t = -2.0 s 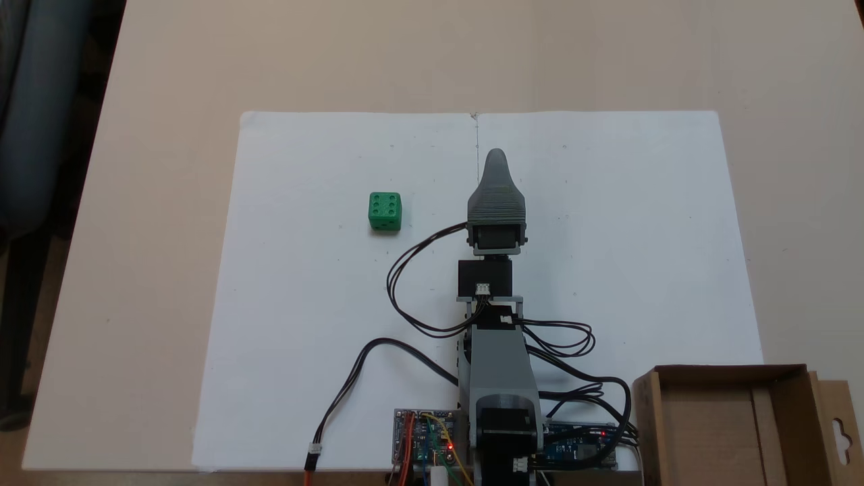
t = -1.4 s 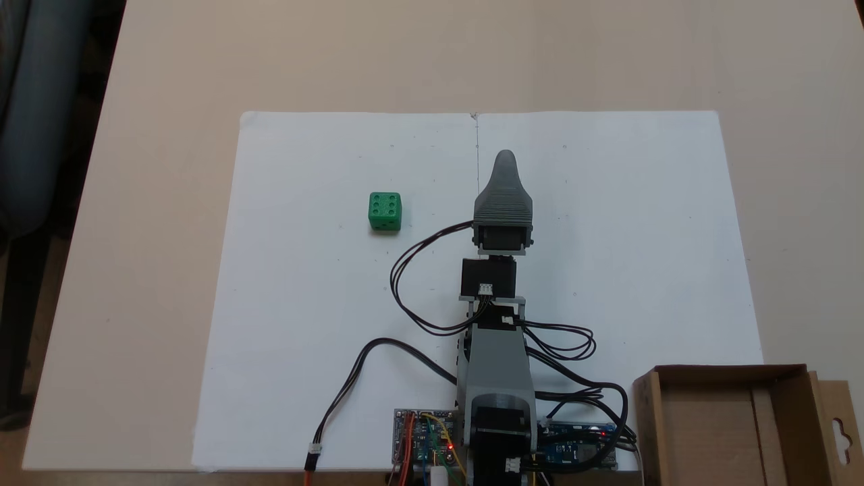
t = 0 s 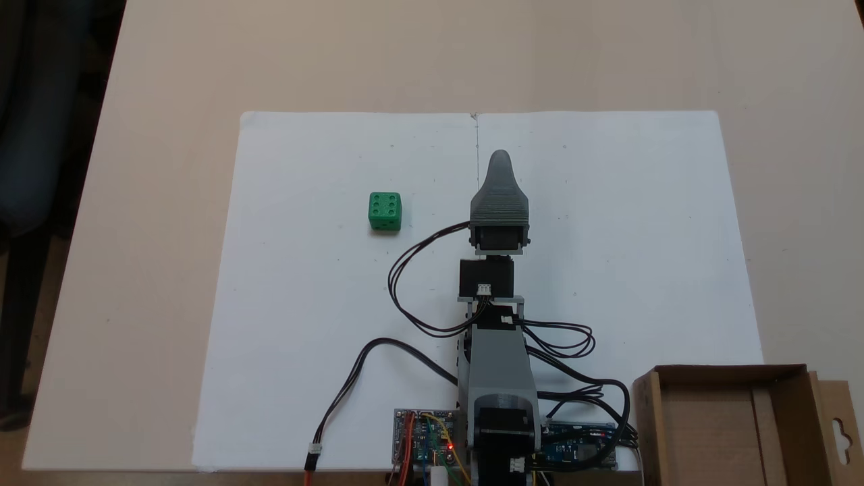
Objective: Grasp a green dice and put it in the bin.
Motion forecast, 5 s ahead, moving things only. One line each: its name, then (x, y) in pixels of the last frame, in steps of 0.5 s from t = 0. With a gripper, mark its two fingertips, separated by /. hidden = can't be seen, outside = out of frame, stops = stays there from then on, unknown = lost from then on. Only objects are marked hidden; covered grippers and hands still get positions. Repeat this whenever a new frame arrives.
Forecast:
gray robot gripper: (499, 151)/(499, 158) (499, 147)/(499, 154) (510, 94)/(509, 104) (507, 116)/(506, 128) (482, 140)/(484, 156) (453, 164)/(459, 187) (423, 188)/(433, 217) (377, 188)/(396, 225) (358, 184)/(381, 221) (358, 182)/(381, 221) (366, 180)/(387, 219)

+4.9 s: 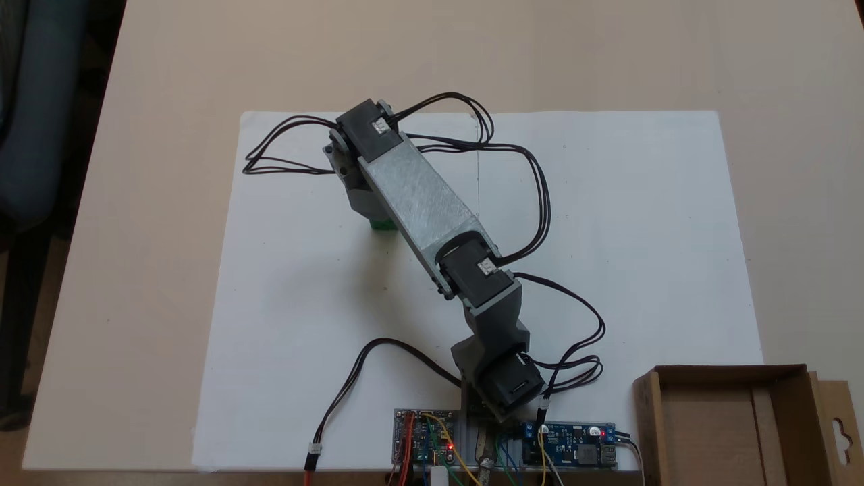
gray robot gripper: (366, 180)/(387, 219) (366, 181)/(387, 220) (362, 186)/(383, 224) (364, 191)/(386, 230) (367, 195)/(389, 235) (371, 199)/(390, 237) (375, 203)/(391, 237) (379, 208)/(391, 236) (480, 225)/(481, 248) (581, 242)/(571, 260) (682, 259)/(660, 271)

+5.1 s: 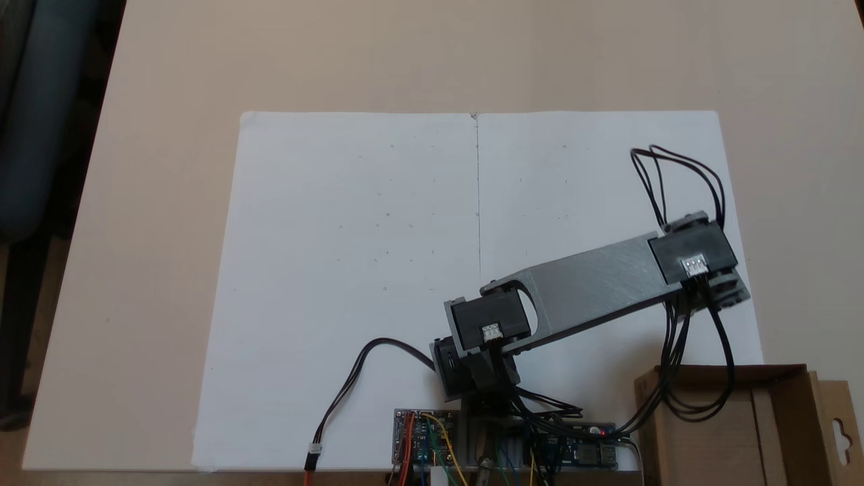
gray robot gripper: (702, 288)/(676, 296) (756, 396)/(729, 392) (779, 410)/(728, 400) (746, 279)/(707, 289) (690, 151)/(665, 178) (563, 61)/(558, 83) (524, 77)/(522, 87) (509, 144)/(508, 152) (509, 160)/(508, 168) (511, 153)/(505, 160) (514, 149)/(501, 157)

